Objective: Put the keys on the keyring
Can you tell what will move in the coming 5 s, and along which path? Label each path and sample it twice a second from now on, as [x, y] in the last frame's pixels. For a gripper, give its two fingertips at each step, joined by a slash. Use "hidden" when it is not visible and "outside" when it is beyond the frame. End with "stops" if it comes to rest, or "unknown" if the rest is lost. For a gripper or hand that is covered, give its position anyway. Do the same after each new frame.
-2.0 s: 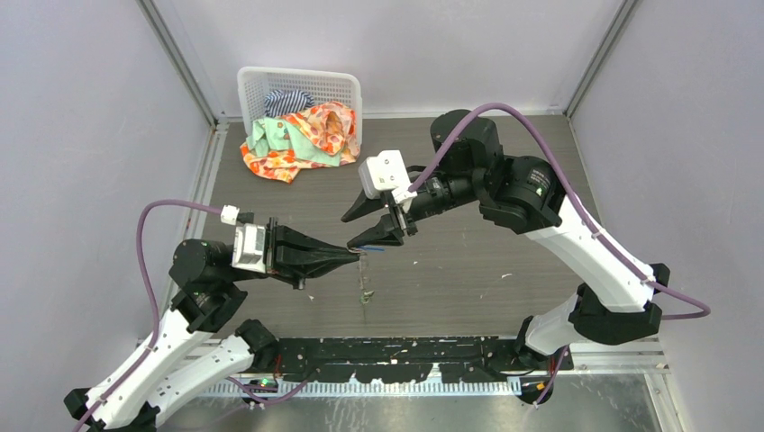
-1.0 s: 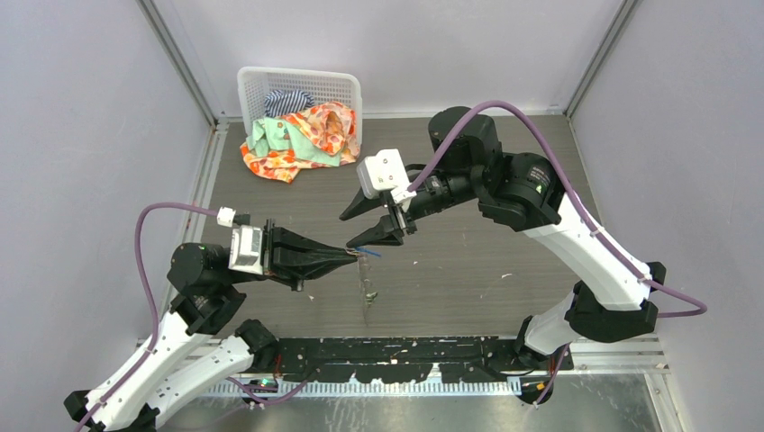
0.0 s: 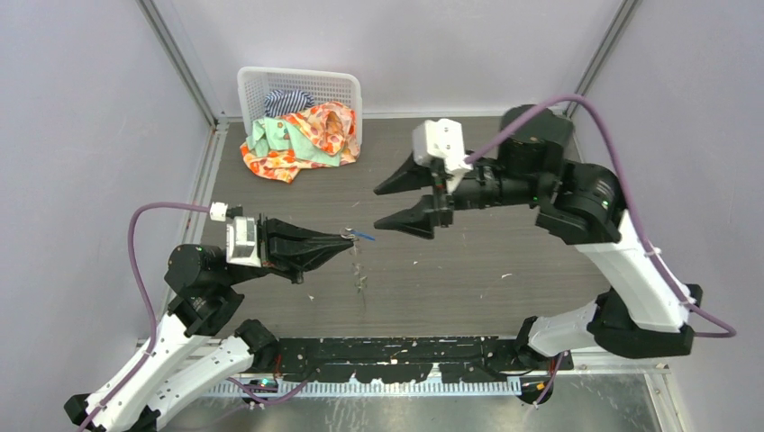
large metal keyring plate: [358, 267] [357, 260] [359, 259] [360, 259] [360, 259] [359, 259] [358, 259] [357, 259] [357, 259] [365, 266] [370, 290]
blue-headed key: [362, 235] [352, 222] [351, 220] [353, 221] [353, 222] [353, 223] [352, 222] [351, 222] [349, 221] [357, 230] [362, 257]
green-tagged key: [361, 283] [358, 280] [361, 275] [365, 270] [365, 272] [364, 274] [361, 276] [358, 278] [358, 280] [369, 276] [375, 307]
robot's left gripper: [353, 236]/[353, 237] [350, 225]/[350, 226] [350, 224]/[350, 225] [350, 225]/[350, 225] [351, 227]/[351, 227] [351, 227]/[351, 228] [351, 227]/[351, 228] [351, 226]/[351, 227] [351, 226]/[351, 227] [350, 237]/[354, 258] [349, 238]/[352, 262]
robot's right gripper: [374, 223]/[373, 192] [360, 245]/[358, 226] [355, 246]/[354, 230] [366, 240]/[364, 221] [360, 231]/[358, 212] [355, 230]/[353, 215] [354, 229]/[352, 218] [352, 230]/[351, 220] [350, 226]/[350, 226] [361, 231]/[361, 231] [369, 259]/[369, 259]

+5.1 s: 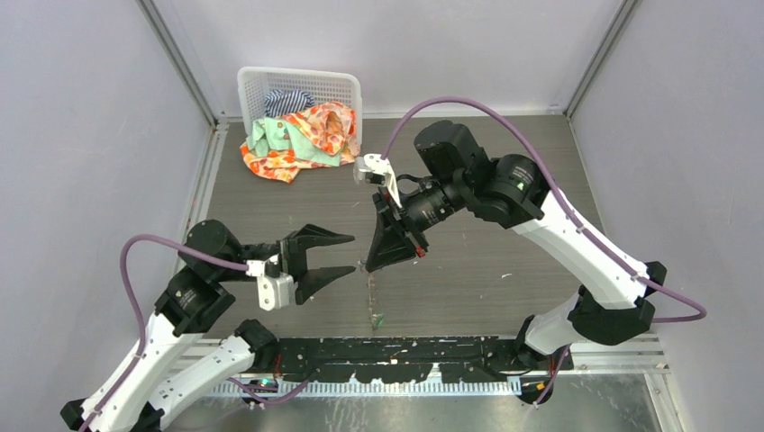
large metal keyring plate: [371, 298] [370, 297] [369, 296] [367, 293] [364, 296] [361, 300] [362, 300] [363, 294] [364, 272] [367, 261] [368, 277]
blue-headed key: [363, 266] [362, 268] [361, 270] [358, 270] [358, 270] [357, 271] [356, 266] [357, 259] hidden hidden [372, 246]
green-tagged key: [376, 320] [376, 311] [376, 303] [377, 298] [372, 299] [368, 299] [365, 304] [370, 301] [382, 276] [385, 267] [369, 296]
robot's left gripper: [356, 239]/[357, 266] [360, 265]/[360, 272] [357, 265]/[357, 266] [348, 273]/[348, 274] [353, 247]/[352, 279] [359, 260]/[357, 275] [355, 268]/[355, 269] [354, 268]/[354, 269] [355, 266]/[354, 272] [358, 227]/[360, 243] [364, 242]/[363, 255]
robot's right gripper: [367, 267]/[367, 267] [361, 271]/[361, 271] [363, 272]/[363, 272] [366, 259]/[366, 259] [366, 266]/[366, 266] [359, 270]/[359, 270] [359, 268]/[359, 268] [360, 262]/[360, 262] [364, 242]/[364, 242] [371, 238]/[371, 238] [373, 246]/[373, 246]

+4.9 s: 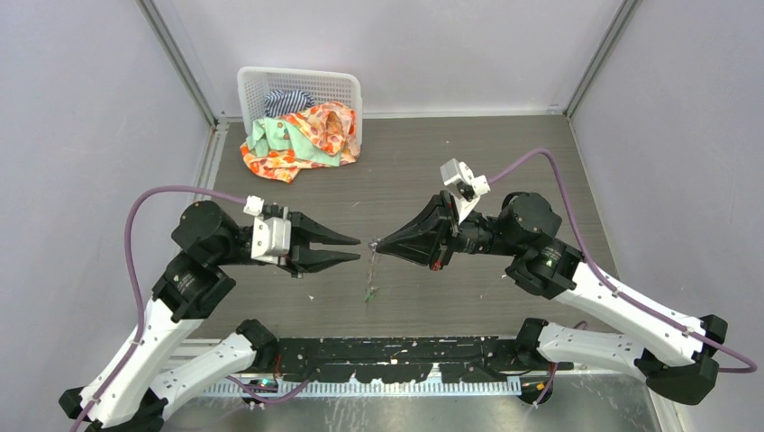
large metal keyring plate: [371, 274] [361, 284] [376, 281] [366, 292] [375, 290] [376, 291] [375, 283] stops
blue-headed key: [372, 246] hidden hidden [363, 264] hidden [366, 263] [368, 258] [366, 260] [366, 259] [366, 257] [366, 252]
green-tagged key: [369, 294] [371, 301] [410, 281] [360, 303] [385, 291] [391, 293] [386, 288] [396, 285] [395, 289] [372, 293] [386, 286]
robot's left gripper: [362, 242]/[362, 253] [367, 243]/[367, 254] [364, 250]/[363, 254] [365, 253]/[364, 259] [366, 255]/[365, 265] [366, 257]/[366, 258] [367, 253]/[367, 253] [367, 250]/[367, 251] [367, 251]/[367, 252] [367, 249]/[367, 250] [366, 243]/[366, 250]
robot's right gripper: [377, 243]/[377, 243] [367, 250]/[367, 250] [368, 253]/[368, 253] [368, 254]/[368, 254] [368, 256]/[368, 256] [369, 258]/[369, 256] [381, 247]/[381, 228] [373, 249]/[373, 239] [371, 250]/[371, 239] [369, 248]/[369, 243] [371, 246]/[371, 246]

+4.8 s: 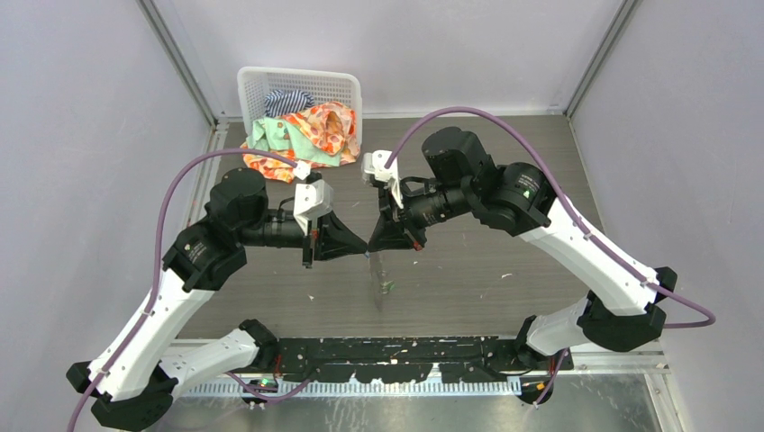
large metal keyring plate: [376, 282] [369, 278] [367, 278] [360, 280] [360, 279] [366, 281] [360, 282] [362, 282] [374, 281] [365, 279] [361, 279]
blue-headed key: [368, 254] [363, 250] [354, 246] [351, 246] [351, 254] [353, 257] [356, 255] [350, 265] [356, 260] stops
green-tagged key: [387, 286] [385, 285] [378, 292] [371, 289] [367, 288] [376, 295] [369, 291] [369, 296] [392, 295] [375, 286] [360, 292]
robot's left gripper: [367, 247]/[367, 248] [359, 240]/[360, 254] [353, 242]/[354, 258] [351, 245]/[352, 257] [354, 254]/[354, 259] [349, 243]/[350, 257] [352, 238]/[353, 250] [359, 254]/[359, 255] [362, 250]/[362, 250] stops
robot's right gripper: [369, 246]/[369, 246] [369, 245]/[369, 245] [360, 243]/[360, 243] [358, 242]/[358, 242] [355, 242]/[355, 242] [357, 241]/[357, 241] [361, 246]/[361, 246] [362, 250]/[362, 250] [368, 237]/[369, 217] [371, 249]/[371, 233] [366, 249]/[366, 238]

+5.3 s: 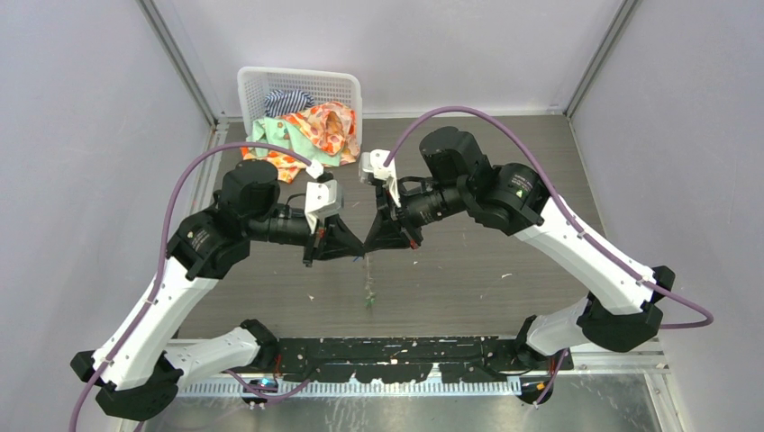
large metal keyring plate: [368, 280] [378, 277] [372, 272] [370, 263] [369, 255] [367, 232] [371, 228] [374, 231] [377, 235] [381, 240] [390, 229]
blue-headed key: [357, 258] [362, 257] hidden hidden hidden hidden hidden hidden hidden [375, 218] [400, 208]
green-tagged key: [370, 297] [397, 286] [403, 272] [391, 275] [374, 290] [375, 263] [377, 267] [380, 274] [384, 284] [388, 293] [395, 275]
robot's left gripper: [366, 250]/[366, 251] [349, 243]/[350, 264] [359, 246]/[359, 256] [365, 246]/[365, 252] [353, 225]/[359, 271] [362, 225]/[372, 261] [369, 224]/[370, 227] [370, 237]/[370, 238] [375, 235]/[375, 236] [366, 207]/[380, 242] [334, 194]/[358, 224]
robot's right gripper: [365, 246]/[365, 246] [366, 243]/[366, 243] [358, 236]/[358, 236] [362, 231]/[362, 231] [372, 218]/[372, 218] [374, 199]/[374, 199] [377, 198]/[377, 198] [388, 224]/[408, 194] [388, 256]/[393, 233] [387, 238]/[388, 238] [404, 224]/[404, 224]

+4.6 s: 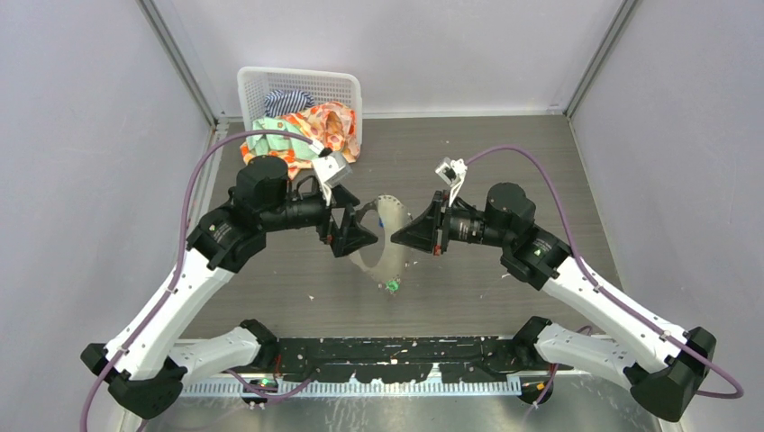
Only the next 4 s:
large metal keyring plate: [381, 239] [392, 227] [400, 217] stops
blue-headed key: [381, 222] [404, 205] hidden hidden hidden hidden hidden hidden hidden
green-tagged key: [392, 286] [396, 272] [399, 259] stops
robot's left gripper: [359, 203]/[377, 236] [326, 198]/[351, 226] [310, 204]/[336, 228] [294, 194]/[323, 213] [279, 217]/[307, 223] [281, 213]/[309, 218] [275, 223]/[305, 228] [270, 204]/[301, 207] [270, 204]/[301, 207]
robot's right gripper: [394, 235]/[394, 235] [403, 224]/[403, 224] [408, 212]/[410, 213] [415, 199]/[440, 206] [498, 198]/[533, 207] [514, 204]/[545, 216] [508, 203]/[540, 214] stops

